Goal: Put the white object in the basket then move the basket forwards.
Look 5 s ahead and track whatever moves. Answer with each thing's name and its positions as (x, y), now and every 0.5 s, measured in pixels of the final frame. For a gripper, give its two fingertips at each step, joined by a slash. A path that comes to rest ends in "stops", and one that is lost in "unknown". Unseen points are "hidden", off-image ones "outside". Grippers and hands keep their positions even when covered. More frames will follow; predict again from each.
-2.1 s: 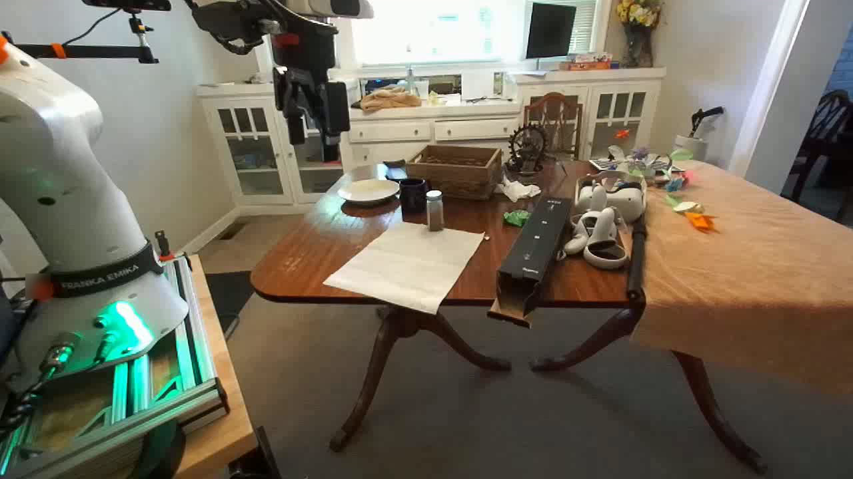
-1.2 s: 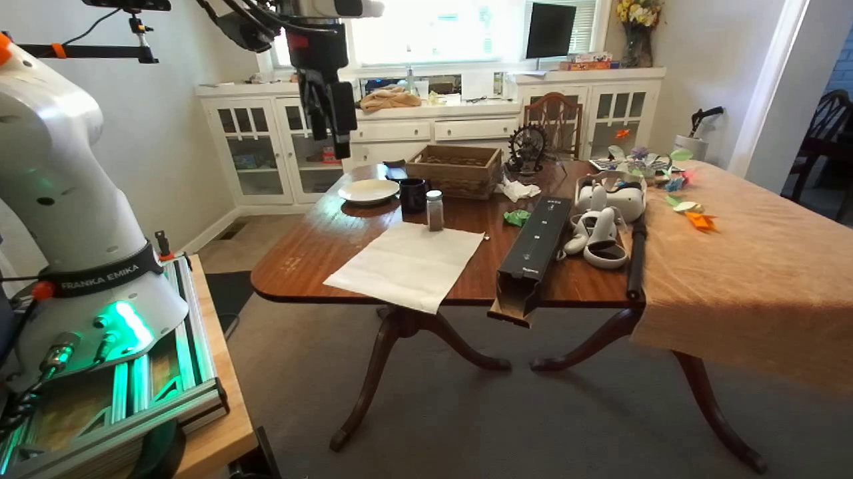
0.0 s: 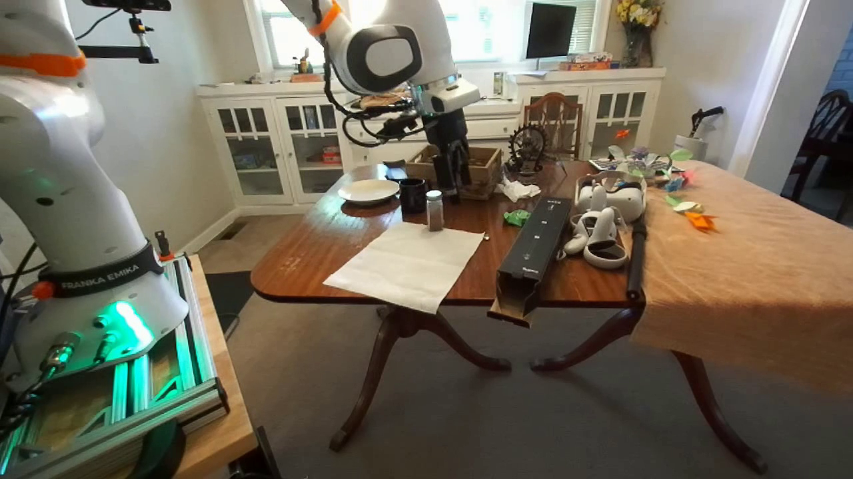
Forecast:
gripper: (457, 204)/(466, 186) (468, 216)/(481, 202) (466, 233)/(478, 222) (468, 230)/(479, 219) (470, 230)/(480, 220) (479, 239)/(487, 228) (490, 238)/(495, 227) (490, 245)/(495, 233) stops

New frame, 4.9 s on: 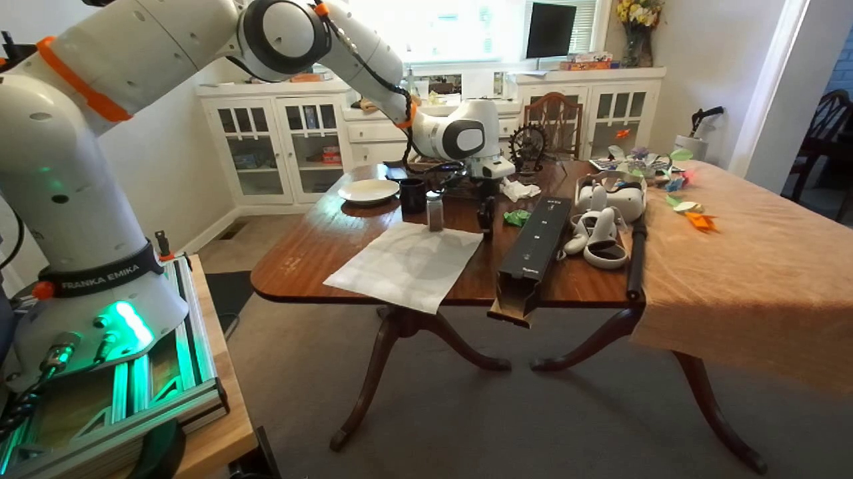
small white object: (486, 238) (488, 210) (458, 181) (426, 181) (395, 188) (397, 180) (405, 180) (409, 181) hidden hidden hidden
gripper: (489, 239)/(490, 236) (501, 208)/(501, 205) (461, 182)/(459, 179) (430, 187)/(426, 184) (401, 193)/(396, 190) (403, 179)/(396, 179) (410, 185)/(403, 184) (414, 182)/(407, 182) (430, 173)/(409, 172) (436, 166)/(409, 165) (441, 164)/(416, 163)

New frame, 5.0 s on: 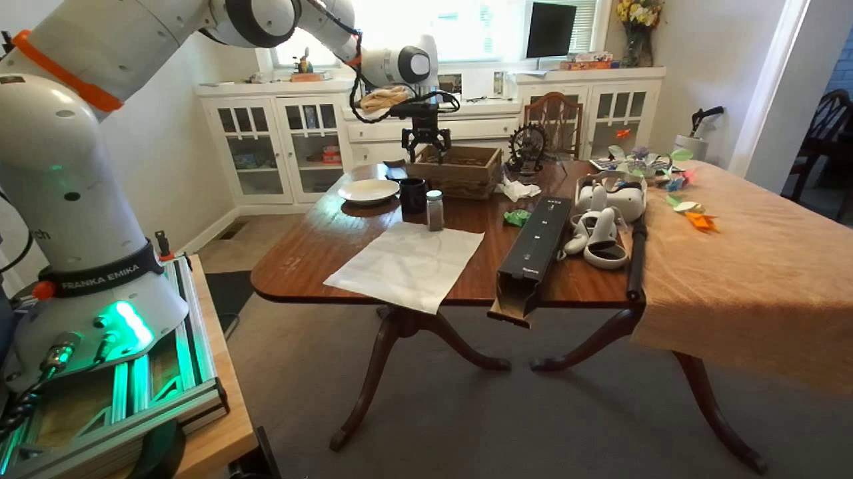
gripper: (441, 164)/(416, 163) (468, 142)/(444, 144) (485, 151)/(461, 153) (488, 148)/(464, 151) (497, 149)/(471, 148) (484, 161)/(459, 157) (486, 153)/(462, 152) (501, 151)/(477, 152) (505, 159)/(483, 158) (477, 167)/(459, 164) (466, 168)/(451, 163)

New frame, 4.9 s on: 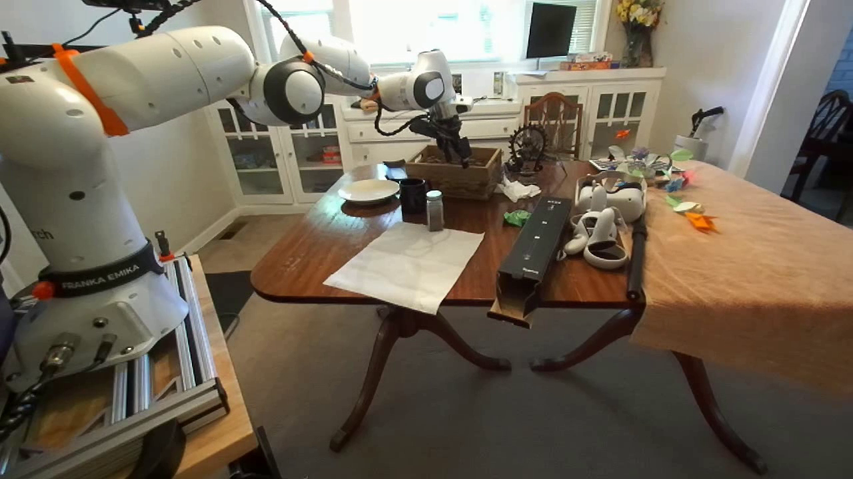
brown woven basket: (454, 172) (454, 172) (454, 172) (454, 172) (452, 172) (449, 168) (451, 154) (466, 129) (483, 108) (500, 111) (510, 122)
gripper: (466, 168)/(451, 163) (467, 167)/(452, 162) (458, 169)/(451, 160) (447, 175)/(446, 168) (445, 175)/(445, 173) (446, 174)/(446, 172) (449, 162)/(449, 159) (463, 131)/(463, 129) (480, 106)/(480, 104) (491, 111)/(492, 108) (497, 125)/(499, 122)

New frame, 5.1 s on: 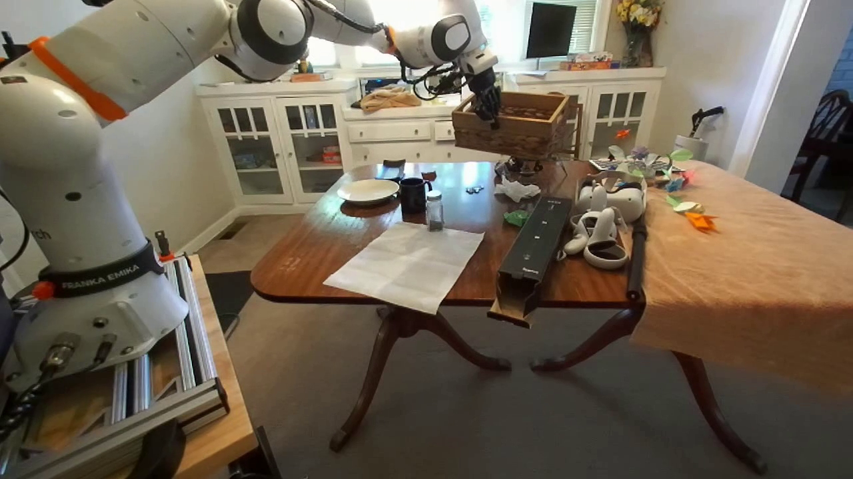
brown woven basket: (512, 125) (496, 128) (477, 125) (477, 136) (488, 133) (496, 133) (502, 134) (507, 135) (500, 145) (487, 159) (474, 174)
gripper: (497, 129)/(499, 126) (486, 123)/(488, 122) (476, 111)/(475, 111) (479, 125)/(477, 126) (490, 124)/(487, 125) (522, 109)/(518, 110) (540, 113)/(533, 115) (551, 112)/(544, 115) (548, 122)/(541, 125) (544, 135)/(537, 137) (519, 149)/(513, 151)

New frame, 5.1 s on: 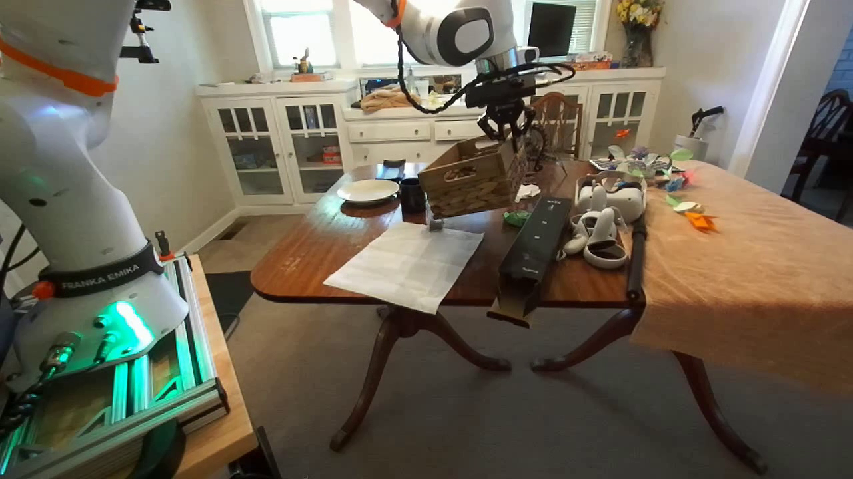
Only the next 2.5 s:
brown woven basket: (472, 176) (463, 191) (458, 202) (460, 218) (455, 228) (454, 237)
gripper: (516, 152)/(510, 153) (509, 172)/(503, 172) (506, 185)/(500, 186) (508, 204)/(501, 204) (502, 218)/(496, 217) (501, 233)/(495, 231)

